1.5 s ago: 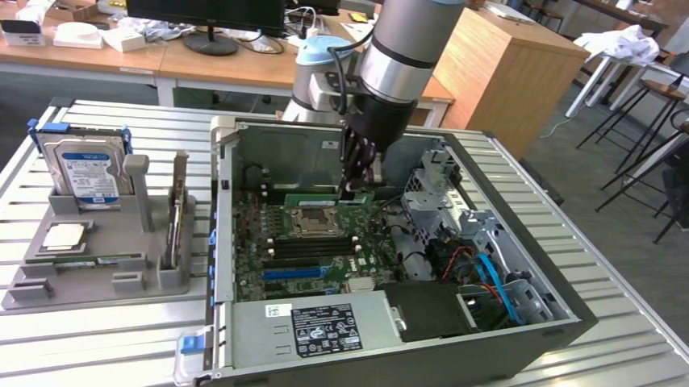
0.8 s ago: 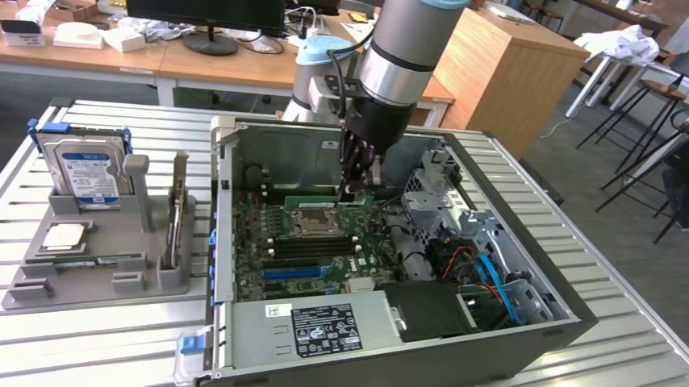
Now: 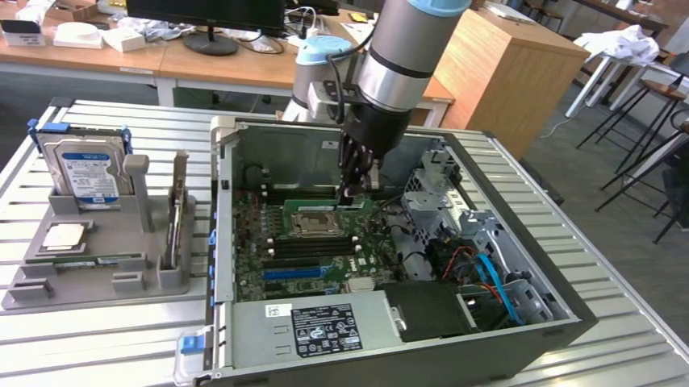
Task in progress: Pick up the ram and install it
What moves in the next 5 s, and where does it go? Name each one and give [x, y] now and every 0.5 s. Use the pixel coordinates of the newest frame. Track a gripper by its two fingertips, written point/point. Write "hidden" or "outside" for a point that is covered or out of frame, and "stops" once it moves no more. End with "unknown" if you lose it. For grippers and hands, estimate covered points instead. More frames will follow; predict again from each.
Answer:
green RAM stick: [327, 205] [326, 207] [325, 210] [324, 212] [323, 213] [323, 215] stops

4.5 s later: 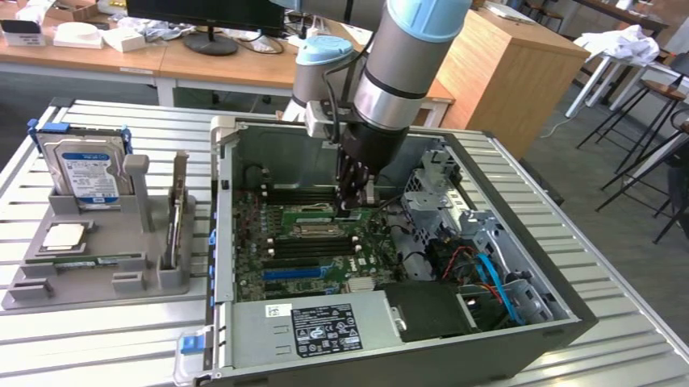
green RAM stick: [322, 217] [321, 219] [321, 220] [320, 222] [320, 223] [320, 225] [319, 226] [318, 228] stops
gripper: [340, 215]/[340, 215] [340, 215]/[340, 216] [340, 216]/[340, 217] [339, 218]/[339, 218] [339, 219]/[339, 220] [338, 220]/[338, 221] [338, 222]/[338, 222] [337, 223]/[337, 224] stops

